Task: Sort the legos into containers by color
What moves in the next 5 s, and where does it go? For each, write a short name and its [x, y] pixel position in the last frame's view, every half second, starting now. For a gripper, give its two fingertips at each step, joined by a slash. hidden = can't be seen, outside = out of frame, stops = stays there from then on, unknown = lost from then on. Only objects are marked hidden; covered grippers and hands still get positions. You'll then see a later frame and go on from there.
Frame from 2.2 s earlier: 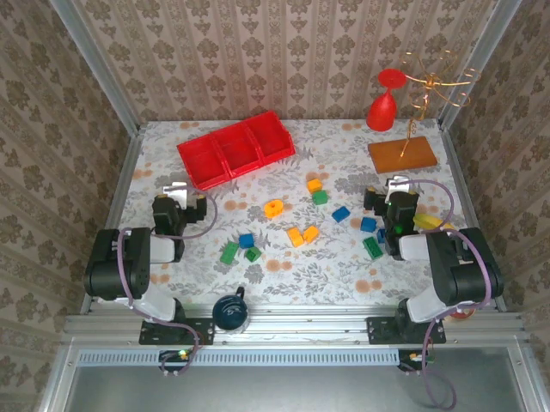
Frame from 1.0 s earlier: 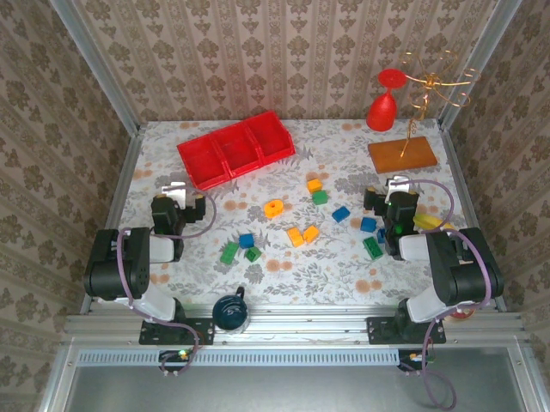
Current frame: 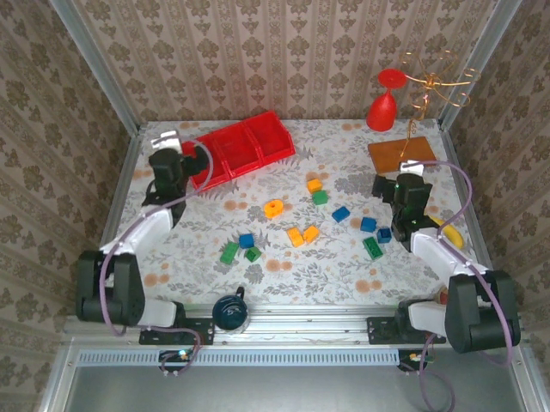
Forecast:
red three-compartment tray: [236, 149] [236, 150] [241, 151] [249, 153] [256, 154] [271, 154] [284, 154] stops
robot's left gripper: [166, 153]/[197, 146] [202, 149]/[227, 144] [215, 160]/[229, 158] [227, 162]/[236, 161] [234, 168]/[242, 168] [253, 164]/[261, 164] [262, 164]/[270, 165] [260, 162]/[275, 162] [244, 146]/[267, 146] [216, 179]/[247, 178] [208, 202]/[237, 197]
robot's right gripper: [384, 177]/[416, 183] [387, 182]/[419, 190] [379, 193]/[411, 200] [372, 197]/[403, 204] [368, 199]/[399, 205] [362, 197]/[393, 202] [364, 196]/[394, 202] [363, 200]/[393, 207] [369, 210]/[399, 219] [379, 227]/[405, 237] [379, 235]/[399, 243]

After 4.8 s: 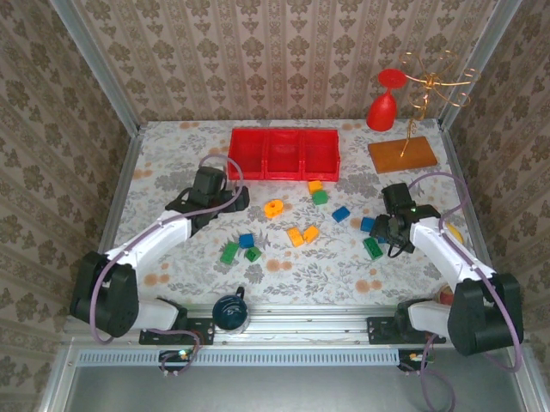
blue lego brick: [384, 234] [384, 234] [384, 234] [386, 227] hidden hidden hidden [327, 166] [319, 166] stops
robot's left gripper: [212, 197]/[242, 194] [203, 202]/[232, 196] [197, 206]/[226, 198] [194, 206]/[223, 198] [193, 207]/[221, 198] [193, 208]/[221, 199] [193, 209]/[222, 201] [193, 211]/[221, 203] [203, 203]/[232, 199] [250, 191]/[272, 200] [264, 199]/[280, 211]
robot's right gripper: [380, 233]/[402, 242] [378, 238]/[396, 245] [378, 234]/[389, 239] [381, 226]/[391, 229] [354, 188]/[364, 190] [323, 156]/[333, 156] [317, 154]/[326, 153] [322, 157]/[333, 157] [319, 158]/[333, 157] [325, 164]/[346, 164] [333, 187]/[364, 191]

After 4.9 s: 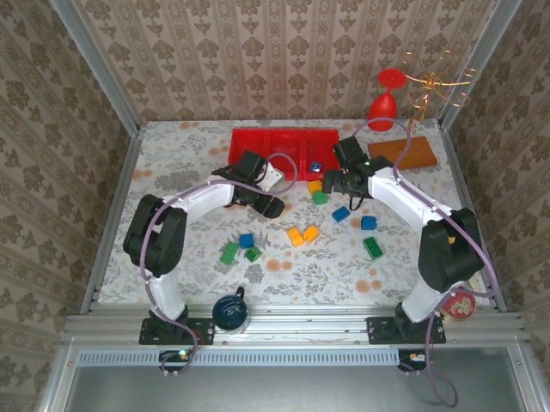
rounded yellow lego piece: hidden hidden [273, 204] [273, 204] [275, 189] [279, 169] [283, 159] [287, 149] [283, 162] stops
robot's left gripper: [262, 198]/[279, 210] [266, 204]/[280, 216] [266, 206]/[276, 215] [267, 206]/[275, 213] [268, 204]/[276, 211] [272, 166]/[281, 172] [278, 156]/[288, 161] [280, 149]/[290, 154] [278, 149]/[293, 155] [264, 144]/[287, 153] [224, 193]/[254, 201]
robot's right gripper: [332, 186]/[362, 189] [336, 185]/[367, 191] [338, 185]/[369, 191] [339, 185]/[370, 192] [340, 185]/[371, 192] [341, 185]/[372, 192] [342, 190]/[373, 198] [343, 194]/[374, 202] [347, 201]/[377, 209] [349, 199]/[379, 207] [350, 198]/[381, 207]

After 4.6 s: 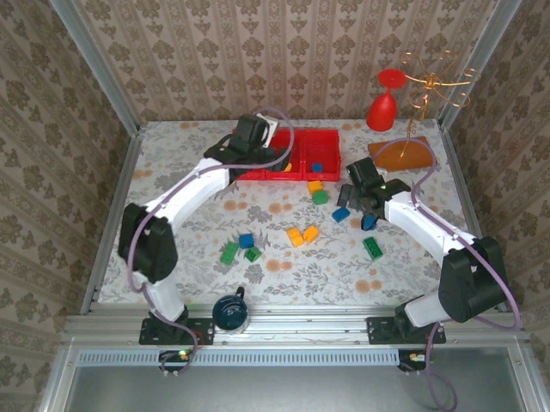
robot's left gripper: [255, 145]/[283, 155] [216, 205]/[247, 213] [206, 233]/[236, 238] [212, 242]/[239, 246] [215, 251]/[237, 255] [214, 255]/[234, 257] [218, 253]/[228, 254] [219, 249]/[227, 249] [225, 193]/[234, 193] [235, 154]/[243, 154] [242, 150]/[250, 150]

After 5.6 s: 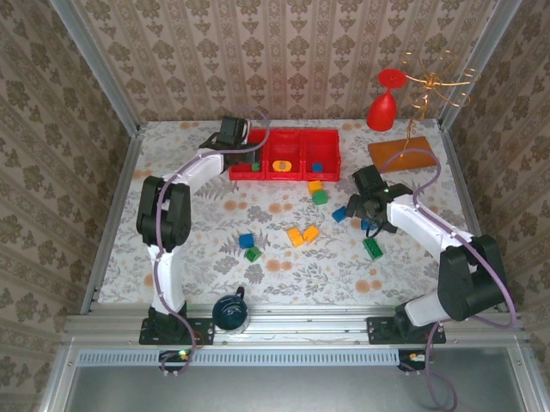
robot's left gripper: [240, 150]/[255, 151] [232, 145]/[254, 146] [216, 164]/[246, 164] [199, 176]/[229, 173] [194, 178]/[224, 174] [193, 180]/[223, 176] [192, 183]/[222, 178] [191, 183]/[221, 178] [189, 184]/[219, 179] [189, 186]/[218, 181] [187, 188]/[216, 182]
robot's right gripper: [357, 211]/[386, 222] [361, 218]/[388, 230] [358, 225]/[385, 235] [360, 225]/[385, 235] [362, 225]/[382, 234] [361, 222]/[378, 229] [363, 221]/[376, 226] [362, 220]/[374, 225] [357, 210]/[369, 215] [340, 180]/[352, 183] [320, 158]/[332, 160]

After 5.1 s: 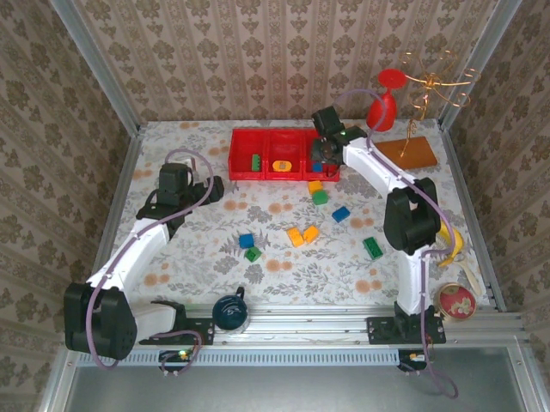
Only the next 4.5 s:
robot's left gripper: [187, 188]/[216, 183] [186, 196]/[215, 190] [185, 200]/[214, 193] stops
robot's right gripper: [319, 154]/[331, 156] [316, 152]/[330, 152] [315, 154]/[333, 154] [313, 173]/[336, 172] [309, 185]/[331, 183] [305, 184]/[325, 182] [307, 187]/[322, 186] [309, 187]/[319, 186] [299, 182]/[310, 181] [283, 152]/[294, 150]

